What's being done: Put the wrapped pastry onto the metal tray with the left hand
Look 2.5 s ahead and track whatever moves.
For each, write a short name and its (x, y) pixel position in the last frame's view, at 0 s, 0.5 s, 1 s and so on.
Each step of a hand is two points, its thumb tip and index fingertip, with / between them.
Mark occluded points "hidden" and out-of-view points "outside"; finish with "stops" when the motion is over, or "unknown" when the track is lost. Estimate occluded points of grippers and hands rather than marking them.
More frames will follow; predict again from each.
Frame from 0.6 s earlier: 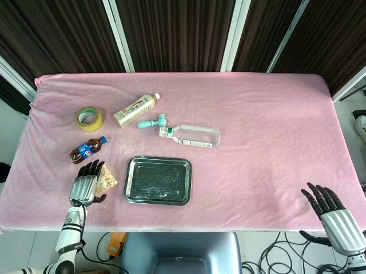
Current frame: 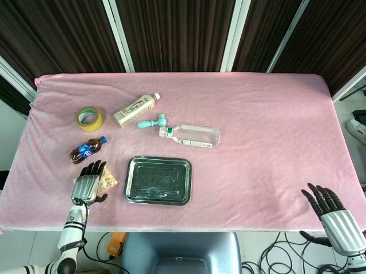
wrapped pastry: (98, 180) (93, 178) (112, 172) (142, 181) (137, 189) (132, 190)
left robot hand: (107, 194)/(106, 162) (96, 184)/(98, 166) (114, 177)/(118, 161) (140, 185)/(144, 162) (128, 196)/(132, 165) (98, 210)/(105, 179)

